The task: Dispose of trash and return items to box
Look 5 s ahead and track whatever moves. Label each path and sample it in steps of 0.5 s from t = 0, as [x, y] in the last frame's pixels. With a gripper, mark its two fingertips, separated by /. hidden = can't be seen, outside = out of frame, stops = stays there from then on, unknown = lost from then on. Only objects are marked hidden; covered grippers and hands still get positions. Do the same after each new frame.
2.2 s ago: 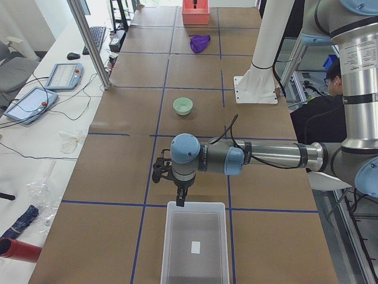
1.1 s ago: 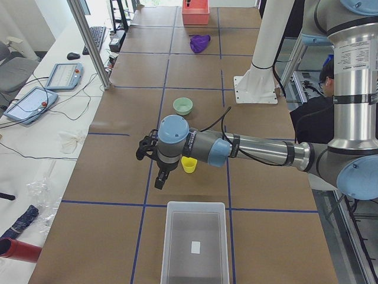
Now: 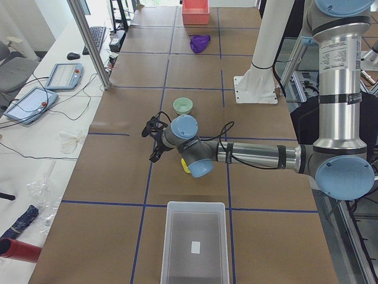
yellow cup: [189, 164] [189, 164] [189, 164] [189, 164] [190, 164] [182, 188] [177, 218] [178, 225] [181, 220] [183, 216] [184, 219]
robot's left gripper: [153, 157]/[163, 142] [172, 170]/[177, 156] [182, 172]/[184, 162] [185, 167]/[185, 167] [187, 167]/[187, 167] [178, 186]/[179, 186] [171, 220]/[171, 219] [173, 234]/[173, 233] [177, 221]/[177, 220] [178, 217]/[179, 215] [165, 209]/[176, 193]

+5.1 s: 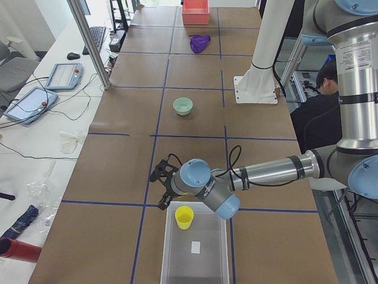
purple cloth: [200, 43] [200, 43] [200, 43] [200, 43] [200, 43] [198, 41] [195, 35] [192, 27] [191, 16] [190, 5] hidden
robot's left gripper: [162, 203]/[173, 186] [151, 165]/[161, 148] [151, 146]/[160, 130] [150, 142]/[158, 127] [149, 141]/[158, 126] [149, 141]/[158, 126] [149, 140]/[158, 125] [149, 140]/[158, 125] [149, 140]/[158, 125] [150, 138]/[159, 124] [151, 137]/[159, 122]
robot's right gripper: [182, 6]/[181, 2] [182, 9]/[180, 5] [184, 23]/[182, 19] [190, 39]/[188, 33] [190, 44]/[189, 40] [191, 43]/[190, 43] [191, 33]/[191, 33] [190, 8]/[190, 8] outside outside outside

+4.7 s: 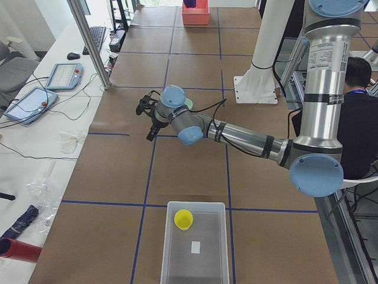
light green bowl: [182, 106] [182, 106] [182, 106] [182, 106] [183, 105] [184, 101] [179, 114] [173, 132] [180, 172] [186, 204] [190, 220]
robot's left gripper: [150, 138]/[159, 123] [152, 133]/[160, 119] [163, 119]/[166, 105] [182, 116]/[182, 107] [184, 116]/[183, 110] [184, 110]/[184, 109] [179, 112]/[179, 111] [168, 136]/[169, 136] [168, 183]/[168, 183] [191, 214]/[191, 213] [195, 225]/[195, 224]

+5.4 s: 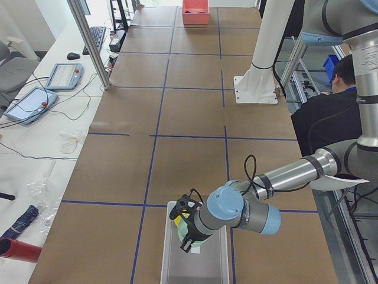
light green bowl: [193, 233] [193, 245] [194, 258] [195, 264] stops
robot's left gripper: [186, 241]/[186, 241] [195, 253]/[195, 252] [197, 257]/[197, 256] [183, 256]/[193, 239] [170, 212]/[178, 191] [177, 189]/[183, 169] [193, 193]/[197, 174] [188, 207]/[193, 186] [179, 215]/[182, 192] [176, 218]/[180, 194] [173, 217]/[178, 194]
robot's right gripper: outside outside outside outside outside outside [188, 2]/outside stops

